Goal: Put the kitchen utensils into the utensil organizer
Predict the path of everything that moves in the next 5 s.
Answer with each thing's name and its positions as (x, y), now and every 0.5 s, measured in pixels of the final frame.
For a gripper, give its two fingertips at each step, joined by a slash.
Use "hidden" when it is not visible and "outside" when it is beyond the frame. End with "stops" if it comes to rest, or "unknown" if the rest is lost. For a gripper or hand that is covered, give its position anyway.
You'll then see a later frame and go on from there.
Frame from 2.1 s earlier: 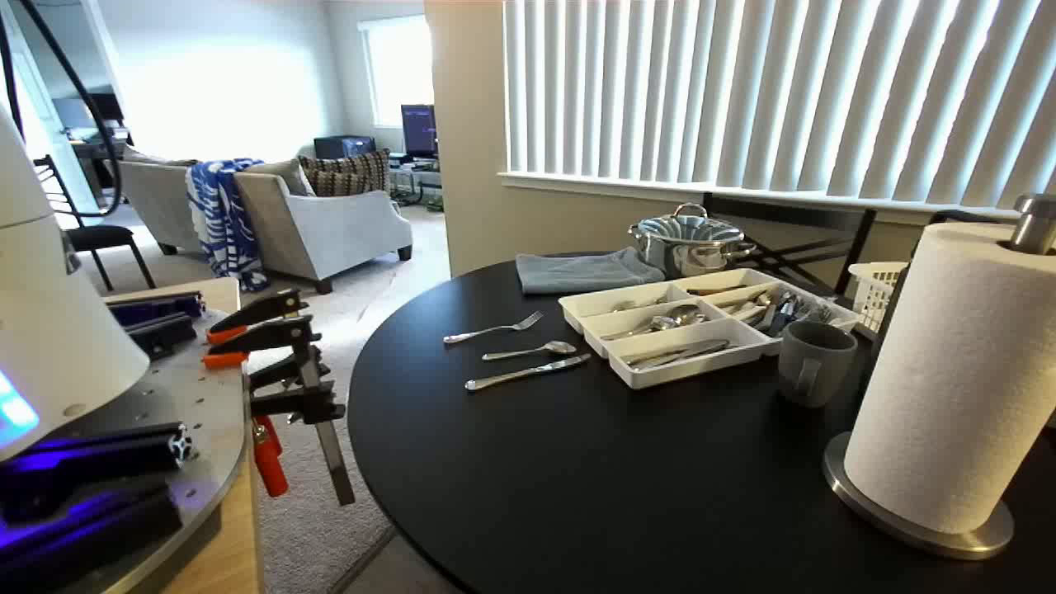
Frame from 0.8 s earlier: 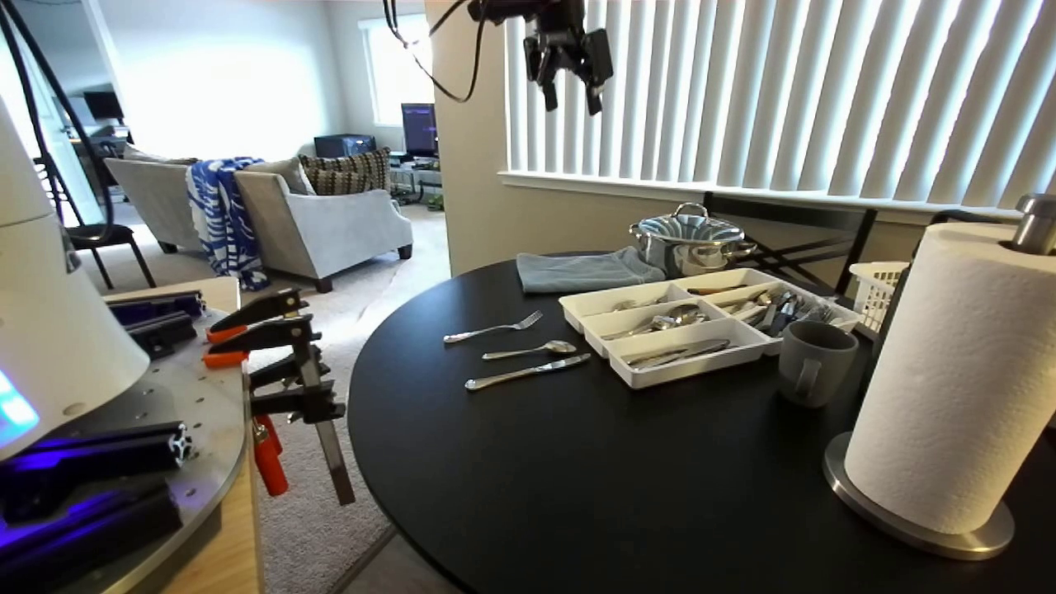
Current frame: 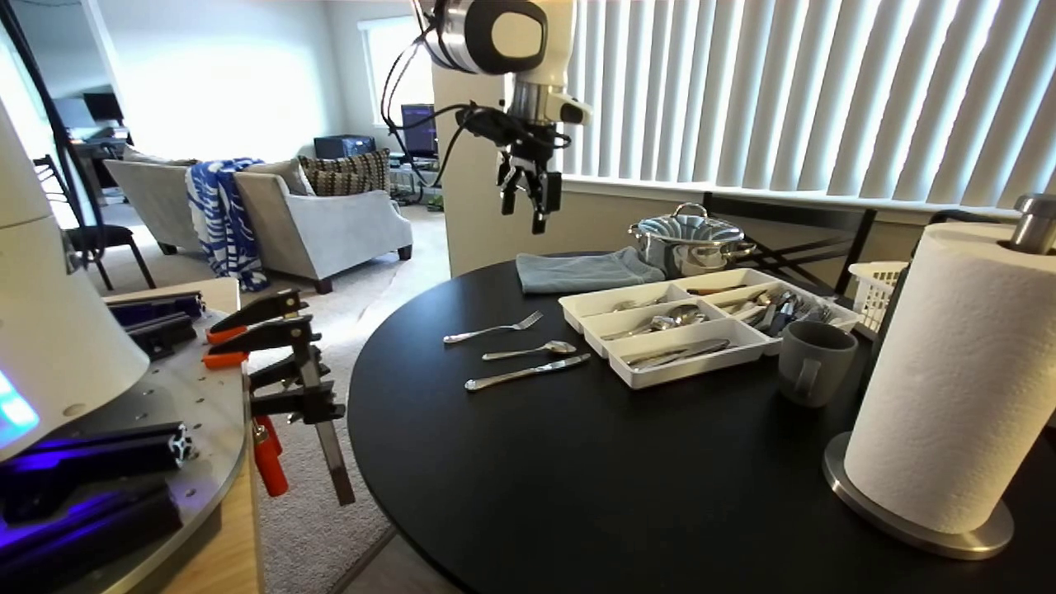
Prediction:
gripper: (537, 232)/(509, 214) (539, 229)/(511, 212) (507, 255)/(484, 232) (501, 289)/(481, 265) (510, 320)/(496, 298) (497, 329)/(487, 310) (499, 337)/(483, 317) (513, 341)/(496, 323) (499, 323)/(492, 318) (483, 300)/(482, 300) (502, 313)/(488, 305)

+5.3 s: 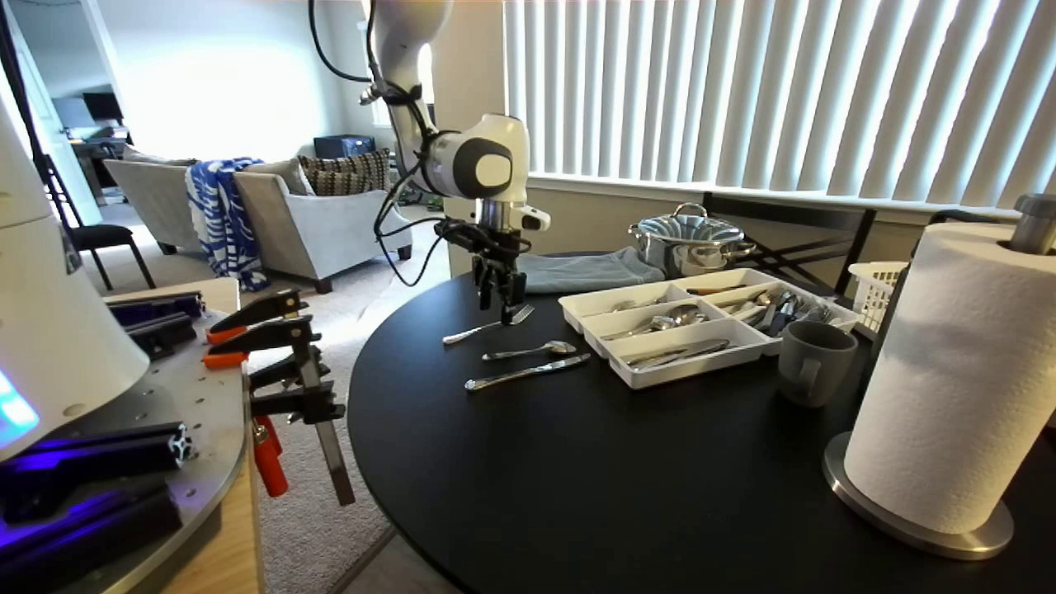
silver fork: (492, 325) (492, 325) (492, 325) (489, 323) (492, 315) (518, 258) (549, 263) (580, 273) (610, 282) (623, 305) (624, 307)
gripper: (505, 322)/(486, 310) (502, 326)/(477, 311) (495, 334)/(480, 325) (488, 327)/(485, 325) (491, 321)/(489, 320) (515, 264)/(513, 263) (581, 240)/(580, 239) (610, 268)/(609, 267) (613, 285)/(611, 283) (610, 275)/(597, 266) (576, 251)/(554, 235)

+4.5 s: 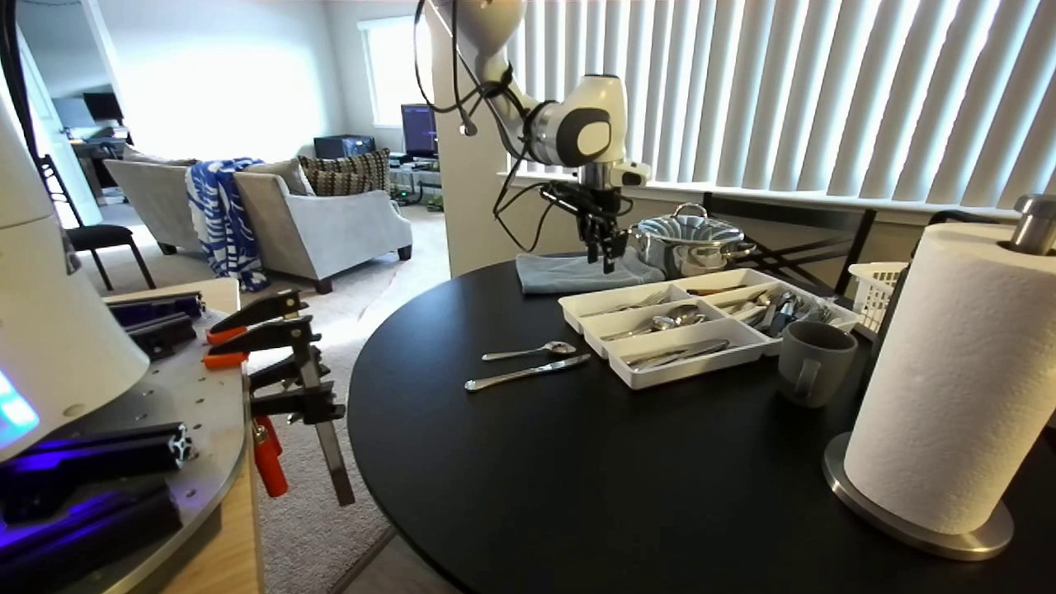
silver spoon: (533, 351) (533, 351) (533, 351) (533, 351) (533, 351) (533, 351) (531, 349) (528, 343) (524, 326) (536, 296) (577, 268)
gripper: (609, 272)/(594, 263) (573, 252)/(551, 235) (533, 293)/(524, 267) (530, 328)/(523, 299) (533, 349)/(520, 325) (540, 360)/(529, 339) (540, 356)/(534, 345) (537, 351)/(536, 349) (532, 333)/(531, 331) (536, 301)/(535, 299) (591, 271)/(589, 269)

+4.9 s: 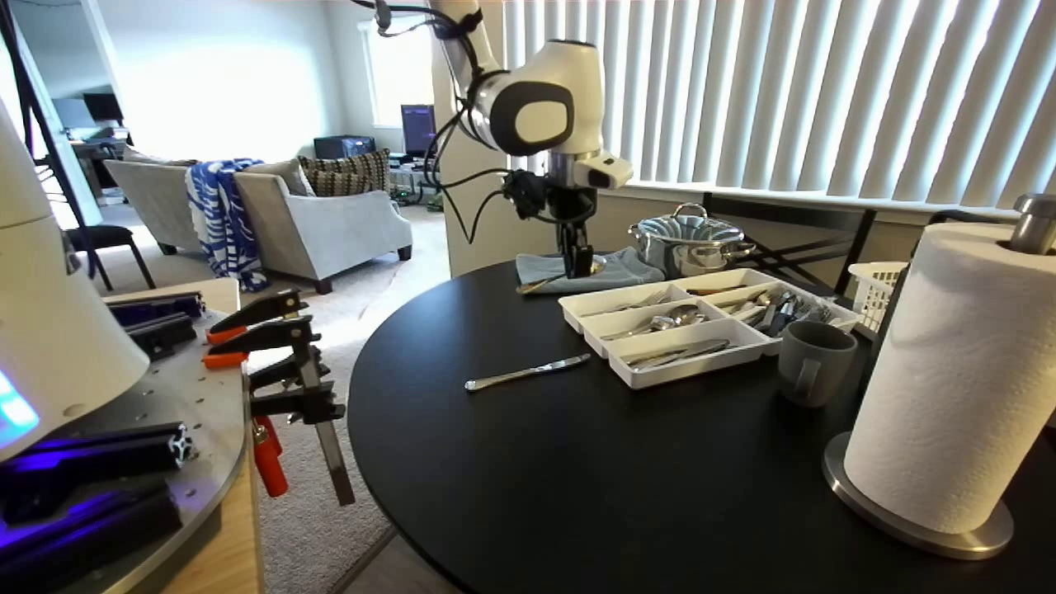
silver spoon: (564, 276) (610, 253) (622, 284) (634, 295) (645, 309) (649, 324) stops
gripper: (574, 282)/(573, 279) (619, 259)/(617, 257) (624, 292)/(622, 289) (632, 313)/(630, 310) (650, 312)/(648, 310) (656, 314)/(644, 303) (646, 284)/(622, 265) (598, 284)/(575, 264) (547, 315)/(529, 289) (498, 357)/(487, 324) (515, 365)/(501, 337)

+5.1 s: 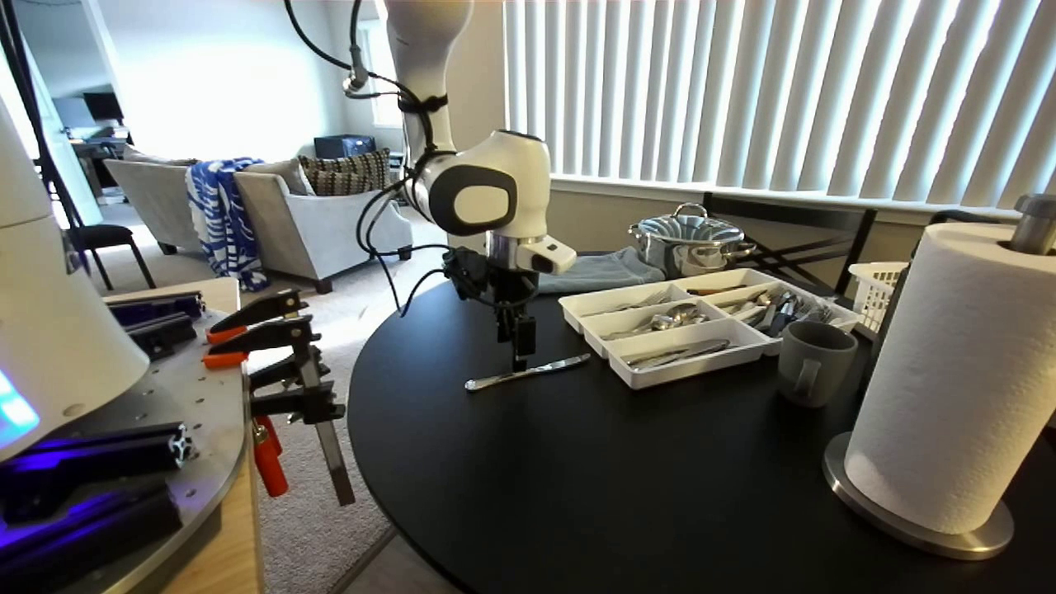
silver table knife: (528, 371) (528, 371) (522, 362) (523, 343) (522, 315) (521, 303) (531, 293) (581, 278) (637, 288) (662, 314) (675, 344)
gripper: (518, 369)/(503, 342) (524, 383)/(511, 360) (523, 376)/(518, 366) (529, 351)/(525, 347) (533, 322)/(528, 318) (518, 310)/(513, 306) (515, 300)/(509, 295) (589, 291)/(583, 286) (643, 291)/(636, 286) (671, 326)/(664, 321) (688, 334)/(677, 326)

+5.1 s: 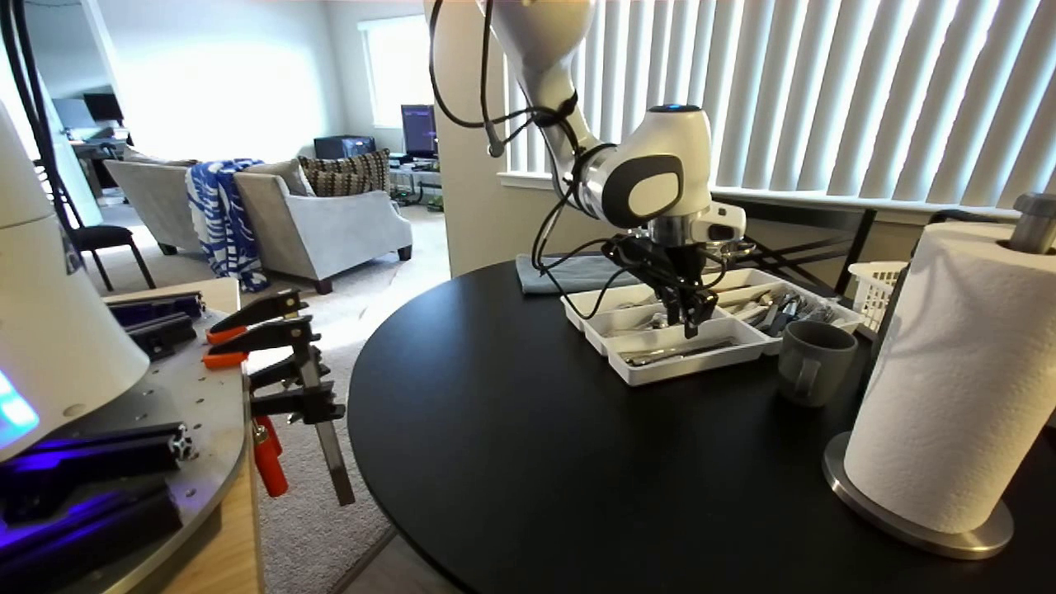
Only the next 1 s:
gripper: (690, 336)/(675, 324) (697, 309)/(666, 290) (645, 290)/(616, 268)

